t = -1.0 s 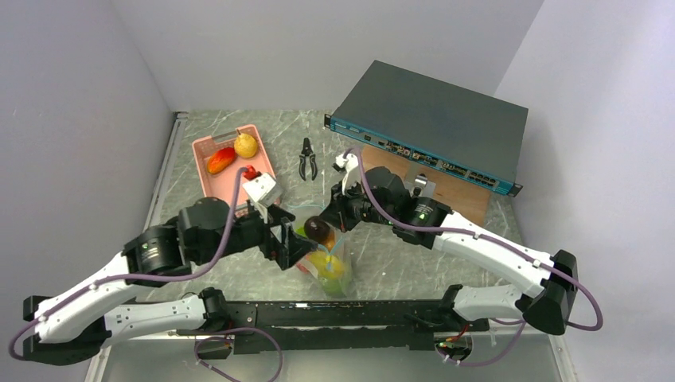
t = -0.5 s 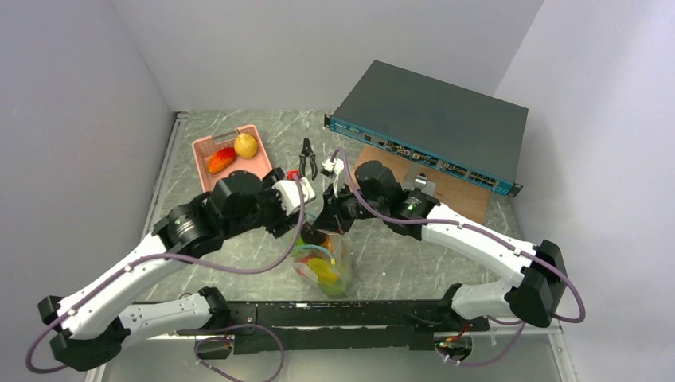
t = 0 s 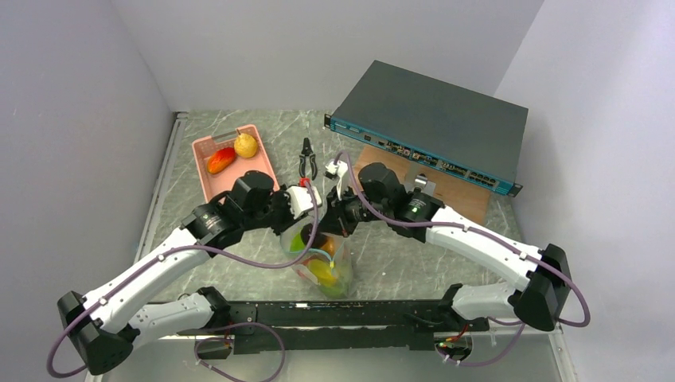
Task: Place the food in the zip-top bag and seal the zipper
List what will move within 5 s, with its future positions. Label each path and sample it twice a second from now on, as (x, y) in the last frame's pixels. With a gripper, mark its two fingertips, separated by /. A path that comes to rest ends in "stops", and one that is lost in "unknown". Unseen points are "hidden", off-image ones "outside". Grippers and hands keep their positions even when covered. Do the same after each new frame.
clear zip-top bag with toy food: (320, 259) (315, 255) (309, 250) (313, 245) (326, 245) (324, 249) (326, 252) (326, 251) stops
robot's left gripper: (300, 207)/(303, 215) (295, 203)/(295, 203) (292, 202)/(292, 202) (289, 199)/(289, 199) (277, 177)/(295, 206) (333, 206)/(330, 236) (337, 231)/(334, 242) (335, 237)/(335, 237) (339, 223)/(334, 247) (348, 227)/(347, 234) (350, 233)/(349, 235)
robot's right gripper: (317, 228)/(318, 228) (319, 249)/(337, 227) (310, 295)/(329, 261) (332, 242)/(333, 241) (331, 242)/(331, 242) (332, 251)/(332, 251) (332, 250)/(332, 250) (339, 243)/(340, 240) stops

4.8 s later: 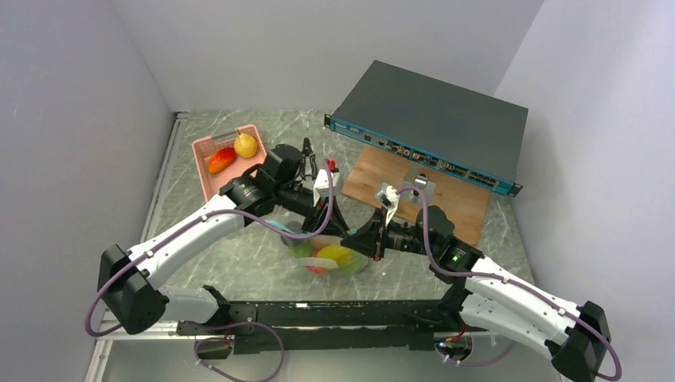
clear zip-top bag with toy food: (322, 247) (324, 248) (331, 247) (351, 245) (369, 241) (377, 237) (379, 236) (386, 231) (396, 226) (374, 233) (341, 240)
robot's left gripper: (349, 232)/(348, 236) (351, 233)/(350, 235) (350, 228)/(350, 229) (343, 219)/(343, 221) (337, 211)/(337, 213) (329, 201)/(329, 203) (326, 197)/(327, 198) (307, 178)/(315, 194) (256, 151)/(283, 169) (229, 146)/(265, 160) (217, 146)/(256, 157)
robot's right gripper: (341, 241)/(341, 241) (342, 241)/(342, 240) (356, 230)/(356, 230) (379, 224)/(379, 224) (400, 220)/(400, 220) (416, 218)/(417, 218) (415, 218)/(416, 218) (418, 214)/(418, 214) (409, 203)/(409, 203) (343, 242)/(343, 241) (301, 277)/(301, 277)

